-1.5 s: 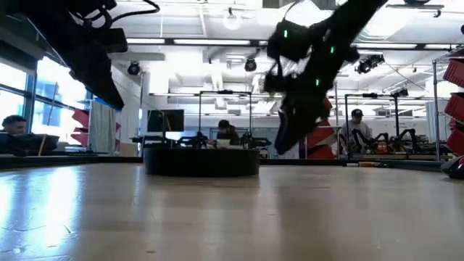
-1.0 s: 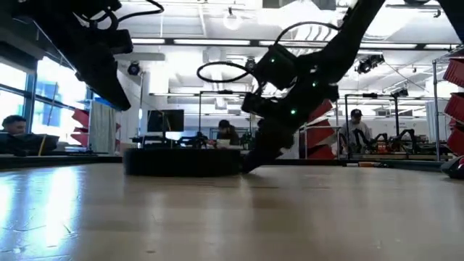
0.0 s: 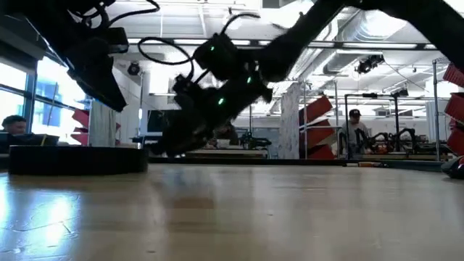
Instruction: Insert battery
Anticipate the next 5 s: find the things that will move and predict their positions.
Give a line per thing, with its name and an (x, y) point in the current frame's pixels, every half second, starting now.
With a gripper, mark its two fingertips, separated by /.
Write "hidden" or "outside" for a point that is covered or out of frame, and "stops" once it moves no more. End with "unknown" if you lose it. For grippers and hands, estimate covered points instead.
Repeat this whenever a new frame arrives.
orange battery: (367, 165) (367, 165) (367, 165) (367, 165) (367, 165) (367, 165) (367, 165) (367, 165) (342, 165) (325, 165) (336, 166)
small pale battery: (352, 165) (352, 165) (352, 165) (352, 165) (352, 165) (352, 165) (352, 165) (352, 165) (331, 165) (304, 165) (304, 165)
left gripper: (120, 111)/(125, 106) (129, 110)/(137, 103) (139, 109)/(149, 101) (145, 108)/(156, 99) (146, 107)/(157, 98) (148, 107)/(156, 100) (150, 108)/(154, 105) stops
right gripper: (150, 153)/(145, 148) (230, 153)/(225, 150) (310, 154)/(305, 152) (359, 154)/(354, 153) (360, 153)/(356, 153) (362, 154)/(358, 154) (366, 158)/(361, 157) (368, 161)/(364, 160) (357, 166)/(352, 165) (349, 165)/(345, 164) (358, 169)/(355, 168)

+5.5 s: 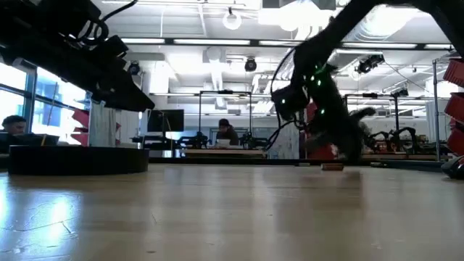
orange battery: (332, 167) (342, 168) (357, 170) (372, 171) (341, 170) (317, 169) (304, 169) (294, 168) stops
left gripper: (146, 111)/(154, 107) (149, 107)/(157, 99) (149, 107)/(158, 99) (149, 107)/(158, 99) (149, 107)/(158, 98) (147, 111)/(154, 103) (140, 122)/(145, 116) (132, 130)/(136, 127) (124, 131)/(128, 127) stops
right gripper: (355, 164)/(351, 163) (351, 165)/(347, 165) (372, 171)/(367, 170) (392, 176)/(388, 175) (363, 168)/(358, 167) (337, 160)/(330, 158) (315, 149)/(304, 148) (299, 145)/(283, 143) (302, 165)/(278, 162) (302, 173)/(280, 170) (299, 173)/(285, 171)

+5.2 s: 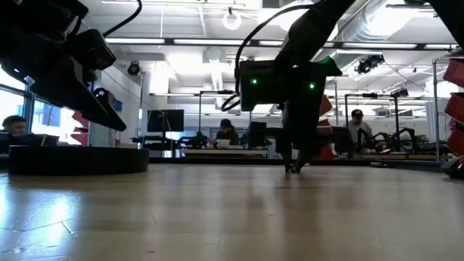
round black clock: (78, 160) (78, 160) (78, 160) (94, 160) (111, 160) (131, 160) (152, 160) (173, 160) (178, 160) stops
orange battery: (294, 168) (265, 163) (188, 149) (188, 149) (187, 149) (208, 143) (236, 135) (263, 128) (247, 104) (238, 101) (240, 114)
left gripper: (122, 131)/(125, 128) (102, 131)/(106, 129) (33, 150)/(40, 148) (30, 157)/(37, 155) (27, 165)/(34, 162) (55, 161)/(62, 158) (92, 154)/(97, 151) (128, 147)/(133, 144) (131, 146)/(135, 144) (139, 143)/(144, 142) (158, 138)/(164, 138)
right gripper: (297, 173)/(288, 172) (270, 166)/(262, 165) (194, 152)/(188, 150) (193, 154)/(188, 151) (192, 155)/(187, 152) (212, 149)/(208, 145) (238, 140)/(234, 137) (264, 132)/(261, 129) (250, 109)/(246, 105) (242, 105)/(237, 101) (243, 118)/(239, 114)

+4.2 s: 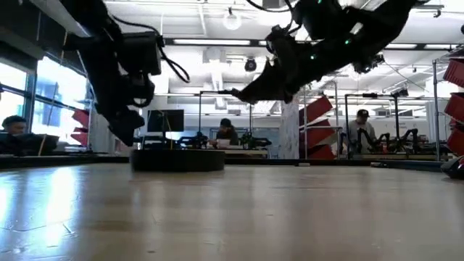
orange battery: (236, 93) (239, 106) (241, 119) (241, 123) (238, 119) (238, 119) (238, 119) (205, 104) (185, 120) (181, 129) (180, 137)
left gripper: (128, 146)/(133, 144) (147, 141)/(152, 141) (165, 136)/(171, 137) (167, 134)/(177, 135) (158, 133)/(175, 134) (164, 150)/(180, 150) (178, 155)/(191, 154) (179, 114)/(186, 112) (158, 128)/(164, 125) (159, 126)/(163, 122) (165, 122)/(169, 117)
right gripper: (241, 98)/(236, 94) (242, 111)/(238, 107) (244, 123)/(240, 120) (243, 127)/(239, 123) (240, 125)/(236, 121) (240, 125)/(236, 121) (240, 125)/(236, 121) (208, 107)/(204, 103) (186, 124)/(182, 120) (183, 133)/(180, 129) (182, 142)/(179, 138)

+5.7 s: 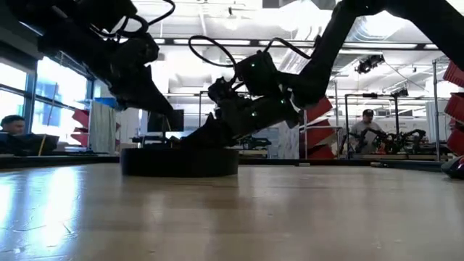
left gripper: (170, 118)/(175, 115) (166, 118)/(170, 115) (160, 125)/(165, 121) (157, 129)/(163, 124) (150, 133)/(159, 129) (150, 132)/(159, 129) (151, 132)/(159, 129) (157, 138)/(165, 136) (167, 149)/(173, 147) (170, 149)/(177, 147) (161, 141)/(167, 139)
right gripper: (179, 146)/(176, 143) (184, 128)/(181, 125) (199, 140)/(196, 137) (199, 147)/(197, 144) (191, 144)/(189, 141) (193, 138)/(190, 135) (194, 131)/(192, 129) (196, 130)/(194, 128) (197, 133)/(195, 130) (188, 126)/(186, 123) (180, 116)/(178, 113)

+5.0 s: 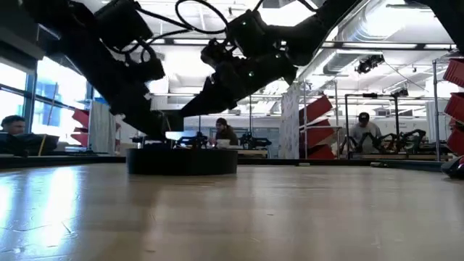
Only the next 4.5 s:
orange battery: (181, 149) (181, 149) (181, 149) (181, 149) (181, 149) (181, 149) (181, 149) (182, 147) (184, 144) (187, 141)
left gripper: (161, 141)/(167, 139) (156, 140)/(161, 138) (151, 140)/(155, 137) (148, 139)/(152, 137) (147, 139)/(151, 137) (150, 139)/(154, 137) (154, 140)/(158, 138) stops
right gripper: (180, 116)/(178, 113) (179, 124)/(176, 121) (178, 132)/(175, 129) (183, 134)/(180, 131) (192, 131)/(189, 128) (188, 136)/(185, 133) (181, 143)/(179, 140) (179, 143)/(176, 140) (179, 137)/(176, 135) (179, 132)/(176, 129)

